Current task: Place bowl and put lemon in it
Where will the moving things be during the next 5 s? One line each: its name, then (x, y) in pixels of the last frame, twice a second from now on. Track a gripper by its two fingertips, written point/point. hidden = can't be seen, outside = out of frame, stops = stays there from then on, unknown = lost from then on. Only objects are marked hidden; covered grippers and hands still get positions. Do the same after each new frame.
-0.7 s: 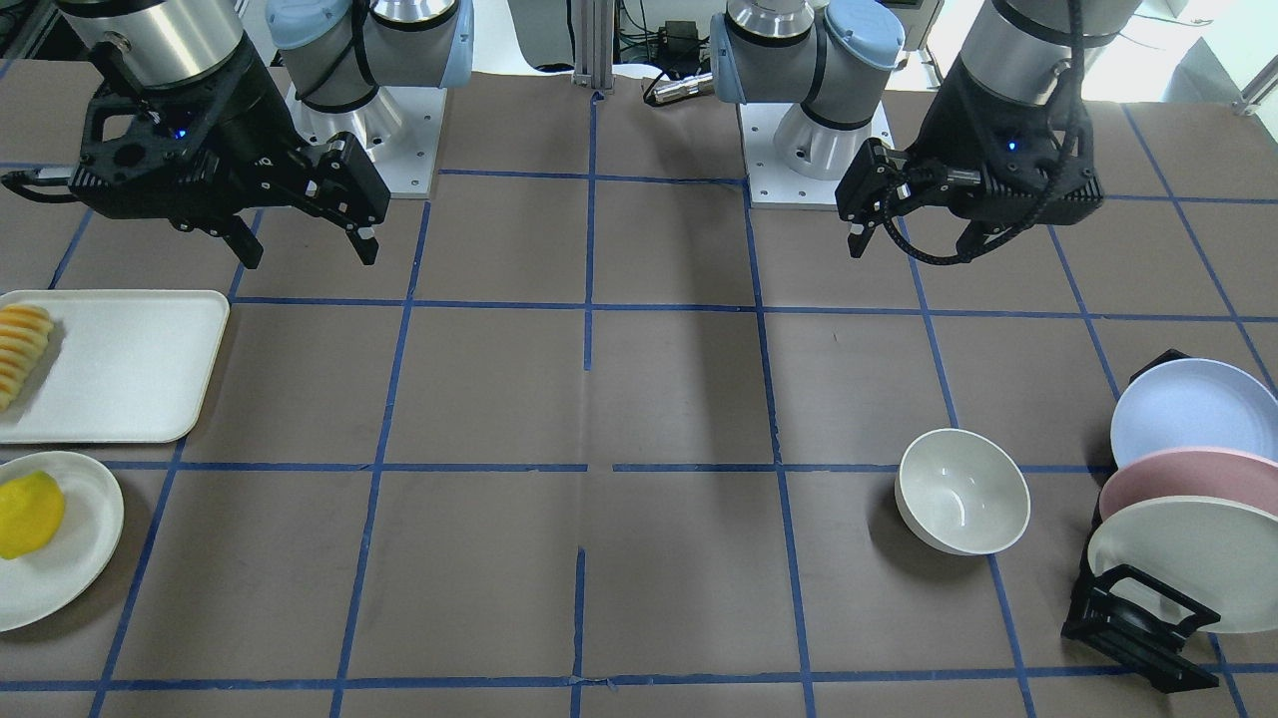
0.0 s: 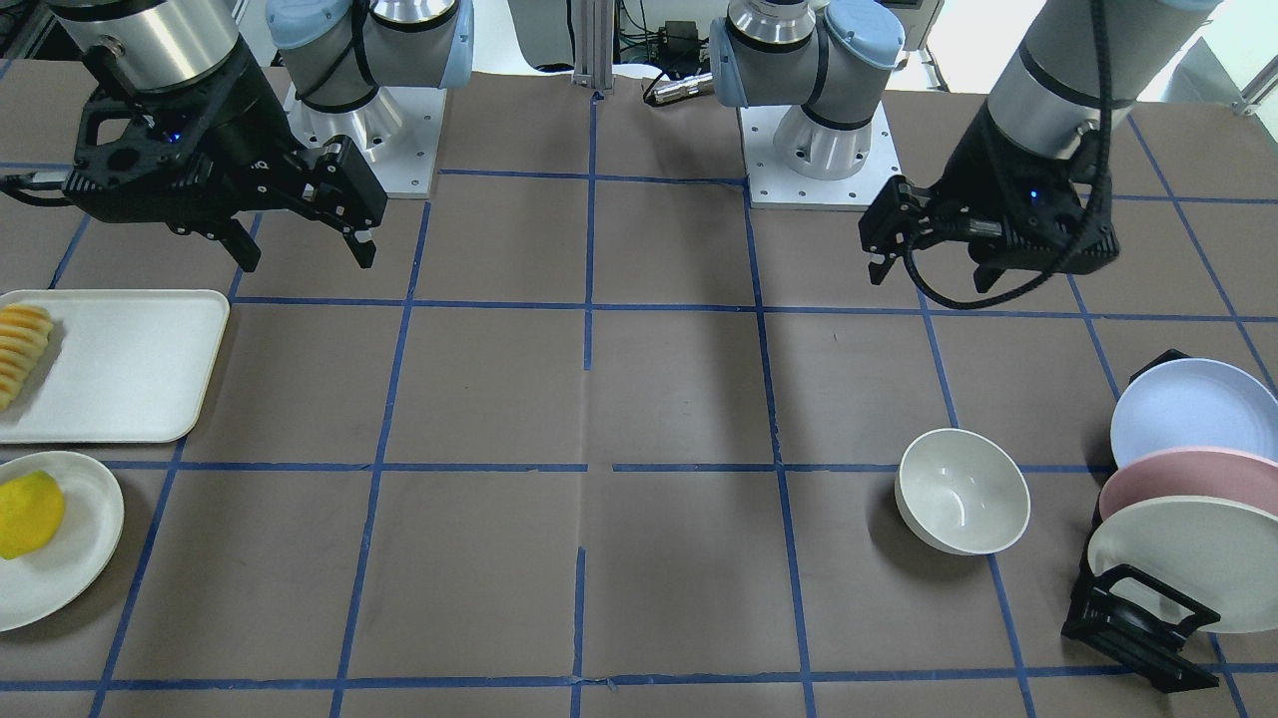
white bowl: (962, 493) (962, 493) (962, 493) (960, 491) (955, 489) (951, 485) (954, 472) (828, 460) (697, 454) (643, 458) (589, 461)
yellow lemon: (24, 515) (24, 515) (24, 515) (24, 515) (24, 515) (23, 515) (16, 515) hidden hidden hidden (250, 325)
robot's left gripper: (973, 286)/(878, 279) (1044, 403)/(961, 397) (1049, 457)/(976, 454) (1044, 480)/(976, 477) (1016, 490)/(975, 488) (995, 491)/(994, 491) (1006, 482)/(1006, 482) (919, 466)/(919, 466) (721, 464)/(721, 464) (641, 461)/(641, 461) (651, 466)/(632, 465)
robot's right gripper: (366, 258)/(261, 261) (161, 299)/(56, 298) outside outside (24, 508)/outside (52, 508)/outside (56, 510)/(2, 516) (14, 489)/outside outside (64, 273)/(2, 276) (226, 309)/(168, 305)

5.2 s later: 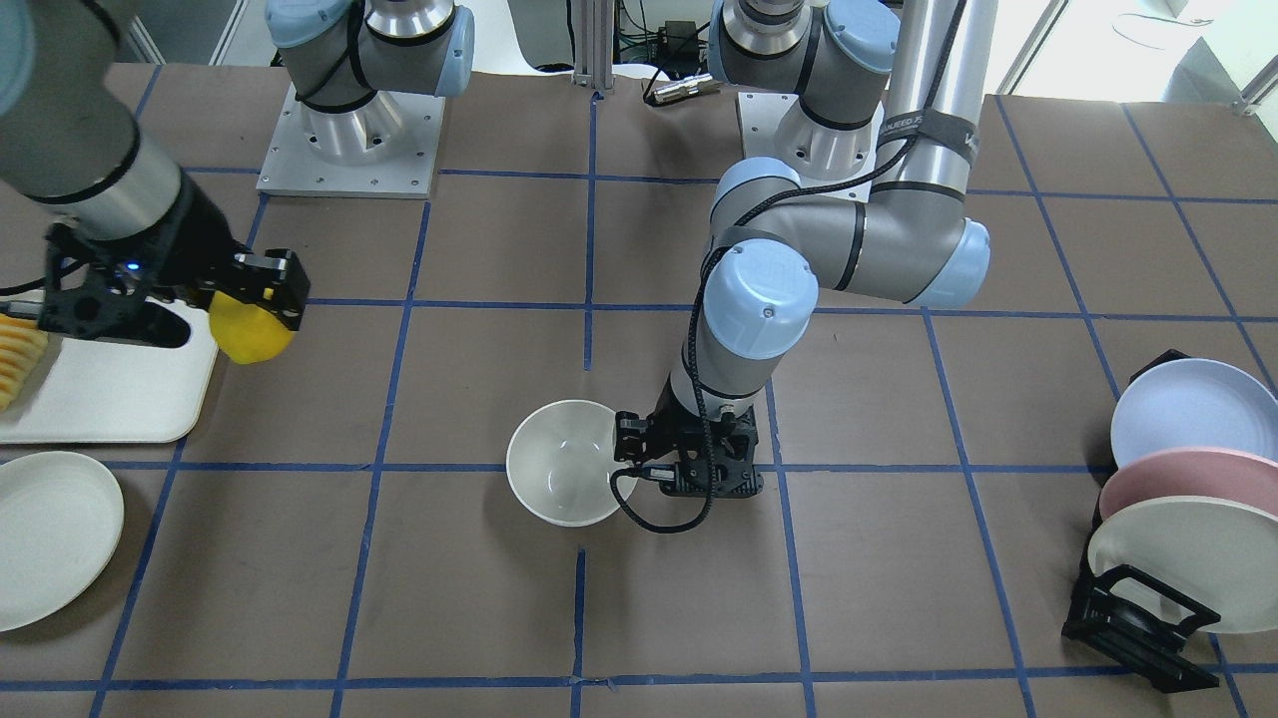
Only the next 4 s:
yellow lemon: (250, 325) (369, 376) (488, 428) (575, 465) stops
robot's left gripper: (686, 471)/(642, 470) (821, 419)/(738, 413) (949, 277)/(855, 271) (959, 258)/(862, 256) stops
robot's right gripper: (295, 317)/(237, 312) (475, 335)/(417, 331) (585, 404)/(533, 406) (599, 450)/(553, 452) (600, 457)/(552, 459) (612, 448)/(538, 454) (587, 333)/(498, 338) (511, 230)/(414, 229) (368, 226)/(263, 224)

